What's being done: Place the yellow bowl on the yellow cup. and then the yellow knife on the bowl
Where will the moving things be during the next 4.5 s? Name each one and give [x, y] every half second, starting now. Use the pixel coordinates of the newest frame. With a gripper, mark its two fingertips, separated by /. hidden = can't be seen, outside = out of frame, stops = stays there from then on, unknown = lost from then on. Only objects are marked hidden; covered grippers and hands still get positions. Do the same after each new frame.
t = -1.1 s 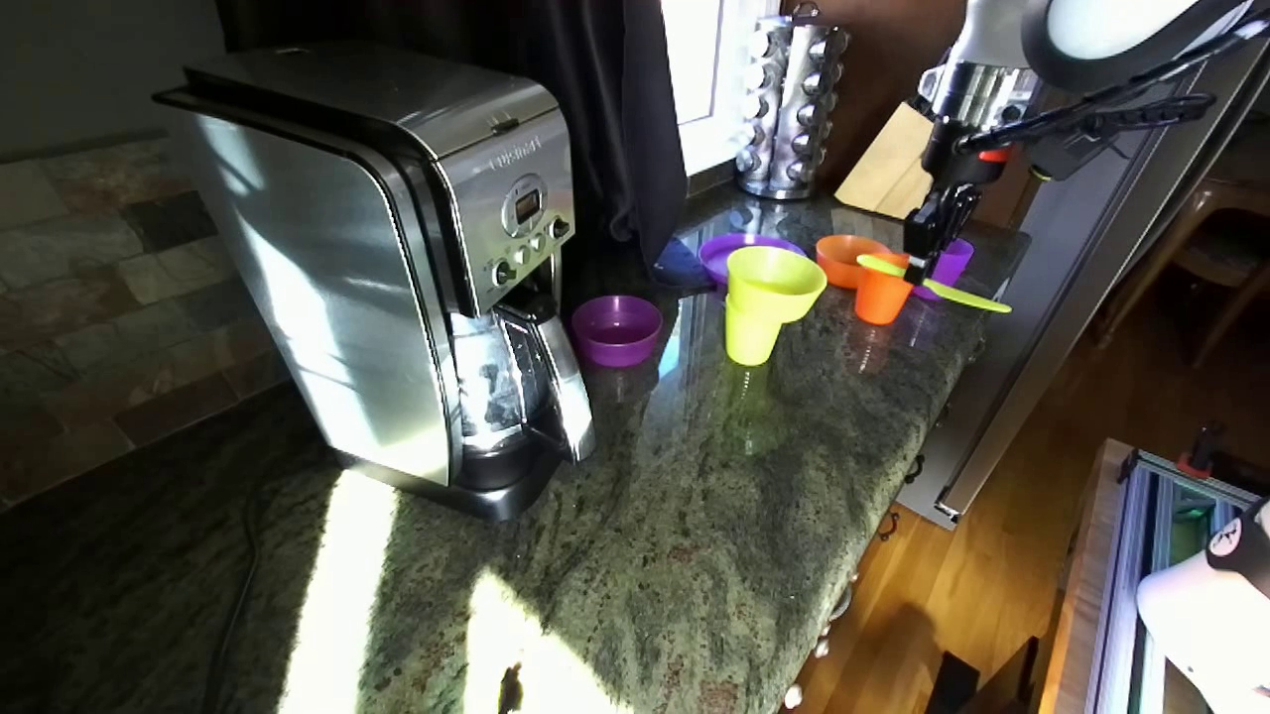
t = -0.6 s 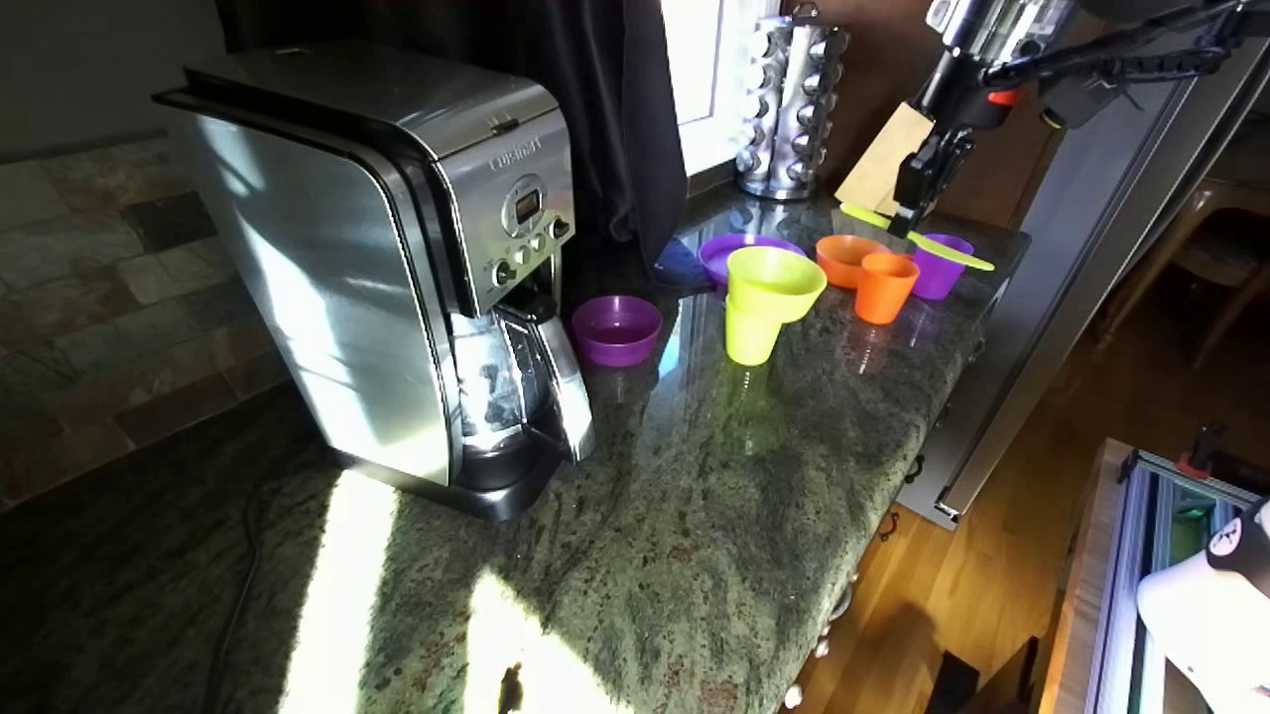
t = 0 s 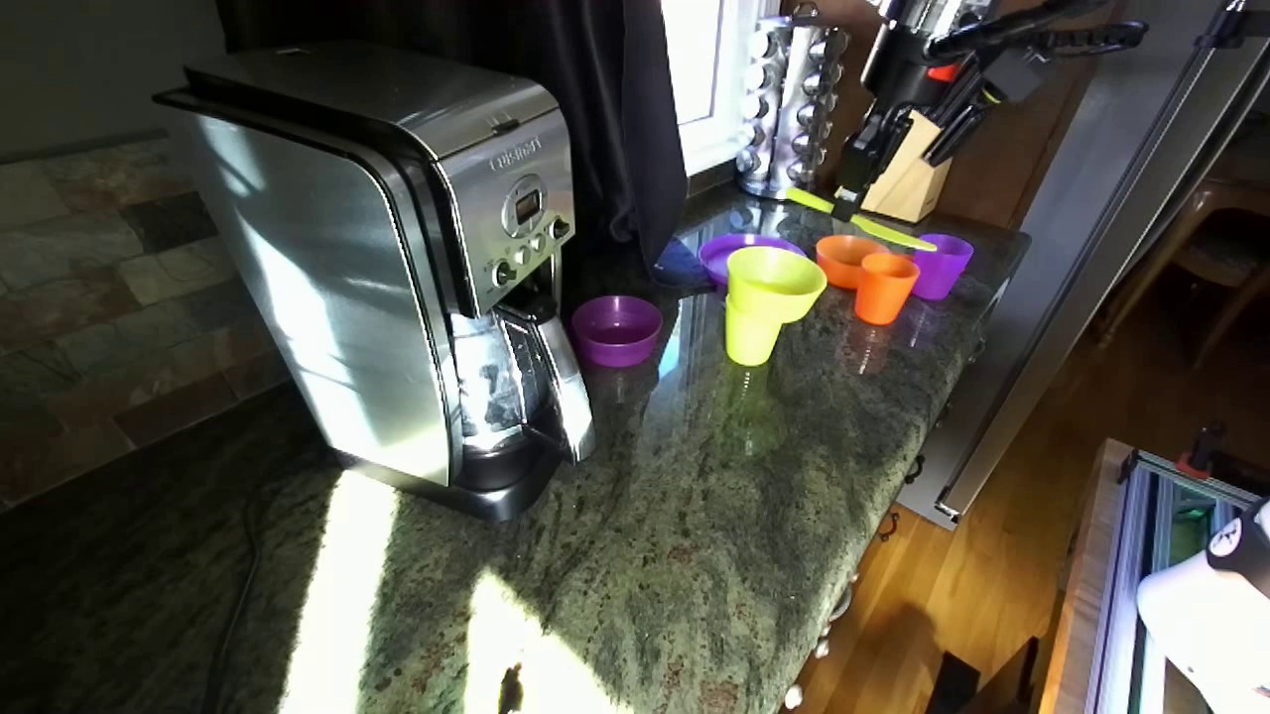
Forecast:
yellow plastic knife: [861, 220] [812, 239] [794, 256] [787, 262] stops
gripper: [847, 213]/[842, 217] [799, 234]/[795, 239] [782, 249]/[778, 254] [774, 258]/[771, 263] [773, 259]/[770, 264] [773, 260]/[770, 266] [772, 261]/[768, 266] [779, 248]/[763, 269] [787, 224]/[763, 249] [844, 192]/[814, 212]

